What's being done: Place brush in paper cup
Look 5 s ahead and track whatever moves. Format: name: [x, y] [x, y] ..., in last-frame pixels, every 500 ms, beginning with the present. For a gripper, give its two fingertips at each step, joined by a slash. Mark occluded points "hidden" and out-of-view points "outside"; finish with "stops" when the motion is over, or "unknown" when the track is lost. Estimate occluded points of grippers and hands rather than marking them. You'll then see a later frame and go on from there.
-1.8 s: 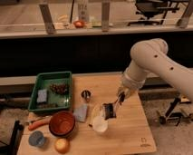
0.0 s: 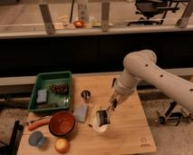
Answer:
black-handled brush: [109, 106] [106, 108] [105, 111] [103, 115] [101, 119] [100, 122] [99, 124] [99, 125] [99, 125] [98, 126] [86, 143]
white paper cup: [100, 125] [100, 125] [100, 125] [100, 125] [100, 125] [100, 125] [100, 125] [100, 125] [100, 125] [101, 125] [101, 133]
round orange fruit: [62, 145] [62, 145] [62, 145] [62, 145] [62, 145] [62, 145] [62, 145] [62, 145] [62, 145] [62, 145] [55, 146]
robot's right gripper: [116, 101]/[114, 100] [114, 103]/[112, 102] [111, 105]/[109, 105] [110, 108]/[108, 108] [108, 112]/[106, 112] [106, 115]/[104, 115] [105, 117]/[103, 117] [105, 117]/[102, 117] [112, 117]/[95, 117] [116, 116]/[92, 115] [115, 116]/[92, 115]

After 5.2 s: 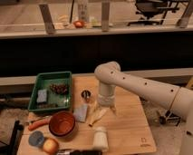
white paper cup: [101, 139] [97, 142] [94, 141] [94, 141] [97, 142] [96, 142] [94, 141] [96, 142] [97, 142] [96, 142] [95, 141]

